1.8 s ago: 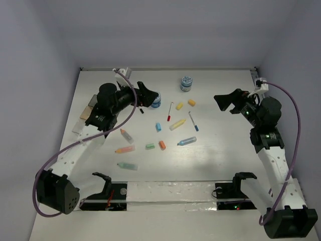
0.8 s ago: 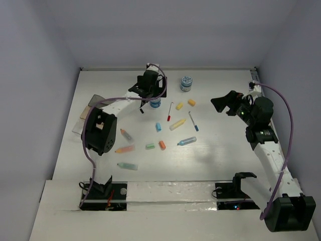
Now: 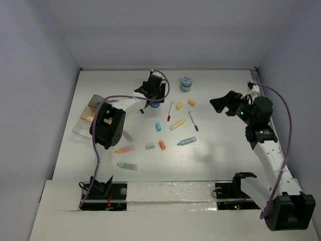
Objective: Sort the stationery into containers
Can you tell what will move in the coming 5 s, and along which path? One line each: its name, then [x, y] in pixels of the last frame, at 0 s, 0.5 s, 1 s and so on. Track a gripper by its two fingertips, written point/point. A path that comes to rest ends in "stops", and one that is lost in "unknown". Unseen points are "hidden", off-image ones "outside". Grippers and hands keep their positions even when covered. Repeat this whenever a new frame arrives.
blue jar with patterned lid: [155, 100] hidden hidden [90, 110] [90, 109] [90, 108] [89, 110] [88, 112] [90, 115] stops
left gripper: [145, 92]/[163, 95] [124, 80]/[144, 83] [99, 95]/[117, 95] [79, 106]/[95, 104] [80, 105]/[96, 103] [80, 104]/[97, 102] [79, 106]/[95, 104] [78, 107]/[95, 105] [74, 108]/[98, 105] [68, 95]/[105, 98] [120, 75]/[151, 77]

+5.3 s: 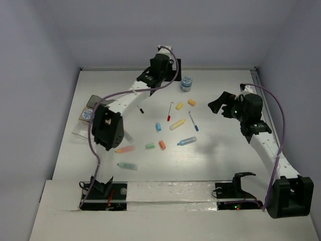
blue jar with patterned lid: [186, 84] [186, 84] [188, 84] [188, 84] [185, 84] [182, 84] [178, 85] [178, 84] [177, 84] hidden hidden
left gripper: [152, 63]/[179, 65] [167, 73]/[191, 77] [176, 76]/[199, 80] [173, 78]/[196, 81] [172, 80]/[193, 82] [171, 82]/[189, 84] [167, 82]/[185, 85] [165, 79]/[186, 83] [167, 82]/[184, 84] [157, 77]/[175, 79] [95, 101]/[112, 98]
right gripper: [208, 104]/[215, 113] [206, 107]/[214, 117] [201, 108]/[210, 119] [201, 108]/[211, 119] [199, 109]/[210, 120] [198, 111]/[209, 121] [195, 112]/[206, 122] [194, 113]/[205, 122] [194, 114]/[205, 124] [193, 116]/[203, 125] [193, 118]/[203, 128]

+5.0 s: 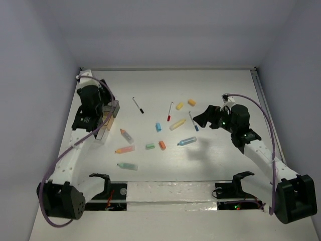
left gripper: [95, 100]/[112, 97] [93, 113]/[110, 109] [91, 114]/[107, 110] [91, 113]/[108, 110] [83, 113]/[110, 108] [91, 88]/[119, 96] [97, 107]/[119, 112] [102, 116]/[122, 120] stops
right gripper: [193, 118]/[203, 128] [193, 118]/[203, 128] [193, 117]/[203, 128] [193, 118]/[203, 128] [193, 118]/[203, 128] [191, 119]/[202, 129] [181, 121]/[193, 129] [151, 112]/[160, 116] [140, 106]/[149, 104] [136, 113]/[143, 111] [137, 115]/[141, 114]

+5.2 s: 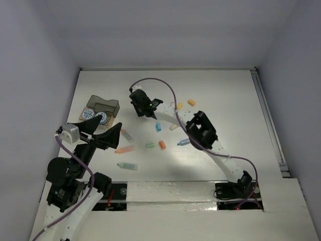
black-capped white marker: hidden [113, 103] [85, 126] [89, 129] [92, 132] stops
red-capped white marker: [170, 111] [170, 111] [170, 111] [170, 111] [170, 111] hidden [170, 111] [170, 110] [142, 116] [114, 121] [89, 128]
left gripper: [102, 115]/[122, 123] [98, 115]/[117, 123] [94, 116]/[113, 124] [94, 116]/[113, 124] [94, 116]/[113, 124] [93, 116]/[113, 123] [93, 116]/[113, 123] [93, 116]/[113, 123] [94, 116]/[114, 124] stops
right gripper: [138, 116]/[141, 115] [116, 109]/[119, 107] [93, 132]/[95, 129] [96, 133]/[100, 130] [99, 135]/[104, 131] [143, 109]/[149, 115] [164, 119]/[171, 119] [168, 115]/[172, 115] [142, 121]/[145, 120] [116, 126]/[119, 124] [93, 131]/[97, 128]

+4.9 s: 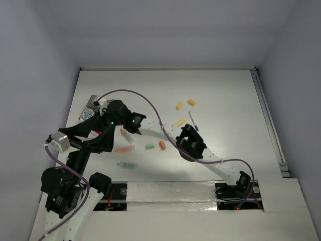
red-capped white marker: [89, 126] [91, 134] [93, 135] [93, 135] [93, 135] [93, 135] hidden hidden hidden hidden [93, 135]
blue-capped white marker: [194, 122] [194, 122] [194, 122] [194, 122] [195, 121] [154, 113] [115, 117] [94, 127] [93, 130] hidden hidden
left gripper: [96, 116]/[115, 125] [96, 116]/[115, 125] [95, 117]/[115, 126] [95, 118]/[114, 128] [95, 118]/[114, 128] [96, 117]/[115, 126] [92, 116]/[113, 122] [89, 116]/[110, 119] [89, 116]/[110, 119] [91, 114]/[112, 117] [96, 113]/[116, 115]
right gripper: [93, 130]/[96, 128] [98, 131]/[103, 130] [140, 123]/[147, 126] [188, 124]/[196, 125] [194, 127]/[198, 128] [155, 119]/[159, 118] [117, 122]/[120, 120] [96, 130]/[99, 127] [98, 133]/[102, 130] [126, 131]/[133, 133] [168, 132]/[175, 136]

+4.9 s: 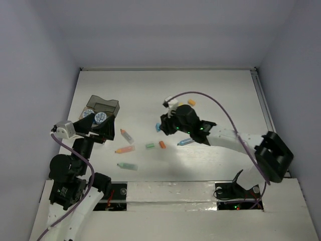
blue highlighter: [187, 142] [187, 142] [188, 141] [186, 136] [180, 127] [164, 118] [143, 108] [137, 110] [134, 109] [129, 109] [123, 108]
left gripper: [94, 113]/[114, 115] [101, 112]/[121, 114] [104, 111]/[124, 115] [112, 112]/[130, 117] [128, 114]/[144, 121] [135, 116]/[148, 122] [136, 117]/[146, 121] [135, 115]/[141, 119] [131, 115]/[138, 117] [127, 114]/[134, 117] [121, 113]/[128, 116]
right gripper: [160, 127]/[167, 135] [182, 143]/[190, 139] [184, 145]/[190, 139] [182, 138]/[187, 135] [176, 126]/[183, 129] [161, 116]/[168, 120] [140, 106]/[147, 110] [134, 109]/[142, 114] [147, 109]/[160, 123] [155, 125]/[164, 124] [151, 129]/[160, 124]

